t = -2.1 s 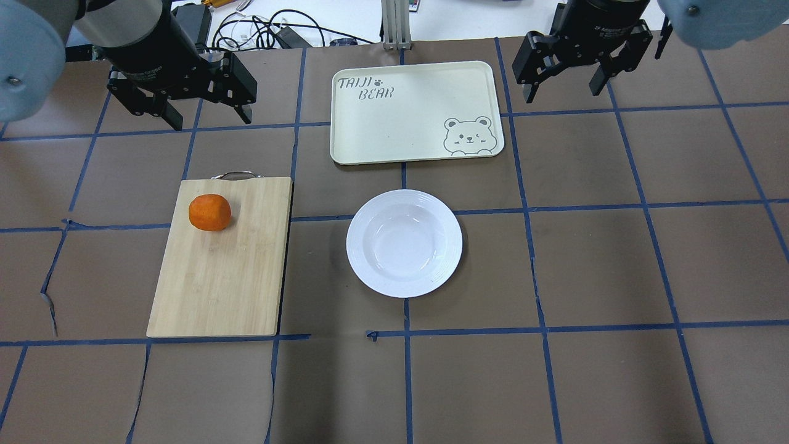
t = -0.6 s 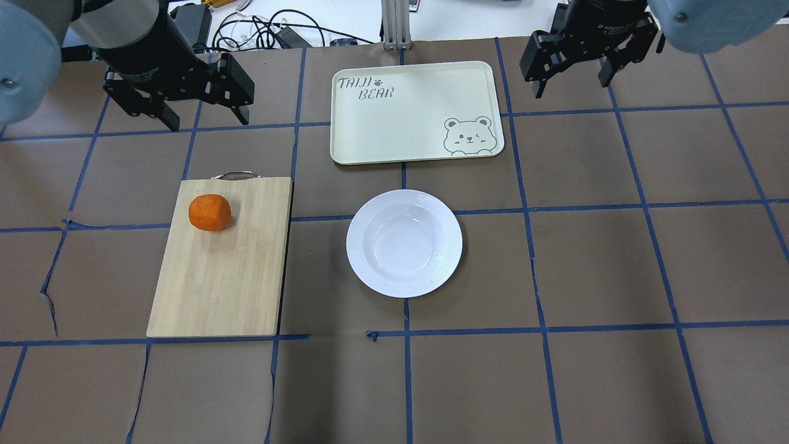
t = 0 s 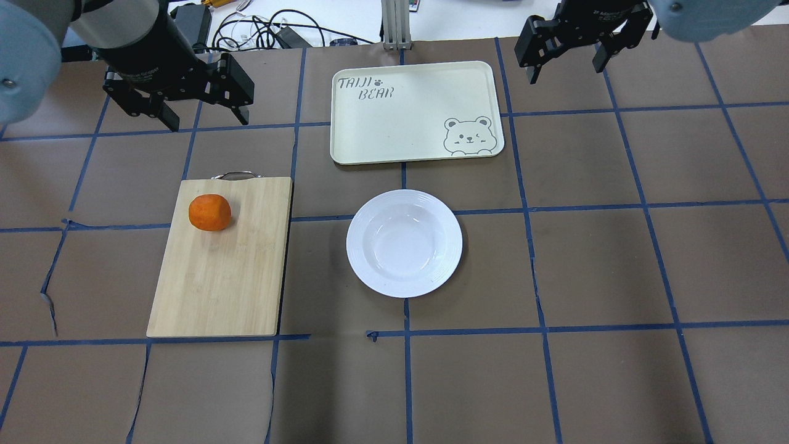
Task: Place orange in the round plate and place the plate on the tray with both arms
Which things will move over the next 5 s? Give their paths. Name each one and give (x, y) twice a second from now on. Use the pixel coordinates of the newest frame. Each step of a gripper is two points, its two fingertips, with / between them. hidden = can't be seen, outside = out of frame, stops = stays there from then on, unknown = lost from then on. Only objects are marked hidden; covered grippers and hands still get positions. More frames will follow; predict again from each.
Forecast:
orange: (210, 212) (210, 212) (210, 212) (210, 212) (210, 212) (210, 212) (211, 212) (214, 208) (260, 212) (336, 225) (372, 235)
robot's left gripper: (179, 128)/(242, 121) (179, 129)/(243, 122) (187, 143)/(247, 137) (180, 181)/(232, 178) (190, 190)/(235, 193) (188, 203)/(231, 211) (189, 208)/(229, 216) (196, 207)/(227, 212) (240, 211)/(273, 213) (324, 228)/(359, 226) (369, 236)/(403, 231)
robot's right gripper: (533, 78)/(594, 68) (529, 77)/(590, 69) (531, 78)/(593, 70) (533, 75)/(595, 67) (533, 81)/(595, 73) (533, 82)/(596, 76) (532, 82)/(593, 77) (533, 83)/(593, 78) (532, 92)/(594, 87) (525, 105)/(587, 103) (526, 102)/(588, 101)

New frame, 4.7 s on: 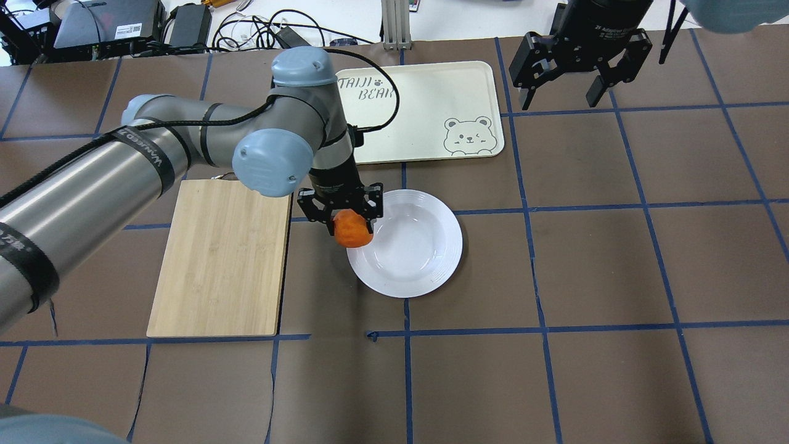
orange: (353, 229) (383, 238) (397, 241) (398, 240) (398, 239) (398, 239) (398, 239) (398, 239) (398, 239) (389, 240) (381, 240)
robot's left gripper: (346, 232)/(380, 228) (373, 239)/(408, 233) (360, 214)/(406, 205) (304, 163)/(356, 153) (273, 122)/(331, 112) (244, 134)/(306, 127) (201, 136)/(266, 128) (189, 139)/(255, 130) stops
robot's right gripper: (525, 105)/(587, 102) (527, 102)/(589, 100) (522, 105)/(582, 106) (479, 132)/(528, 145) (450, 195)/(488, 207) (438, 228)/(473, 239) (430, 231)/(463, 244) (425, 233)/(456, 247) (423, 238)/(453, 251) (425, 242)/(444, 249) (423, 242)/(428, 244)

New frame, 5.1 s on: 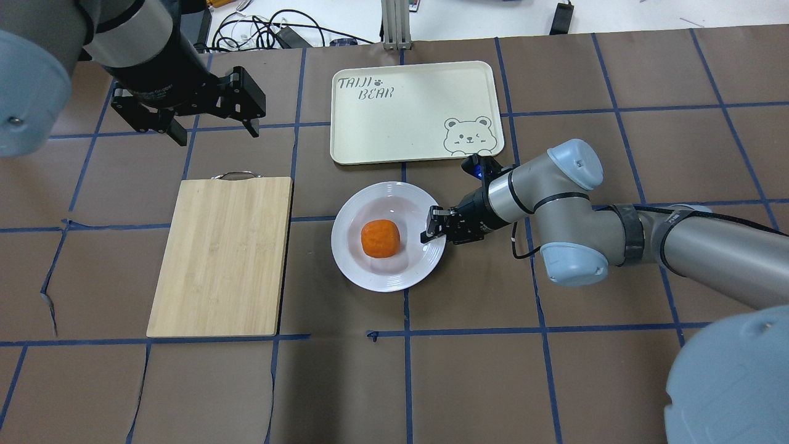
orange: (380, 238) (377, 192) (376, 150) (380, 119) (384, 88) (393, 75) (393, 84) stops
round white plate: (388, 236) (387, 188) (388, 146) (394, 119) (400, 92) stops
robot's right gripper: (423, 238)/(427, 239) (420, 211)/(424, 213) (419, 141)/(422, 144) (426, 95)/(429, 98) (429, 89)/(433, 94) (440, 76)/(458, 98) (487, 69)/(526, 82) (525, 63)/(578, 62) (543, 91)/(604, 81) (556, 84)/(620, 74) (544, 86)/(611, 81)

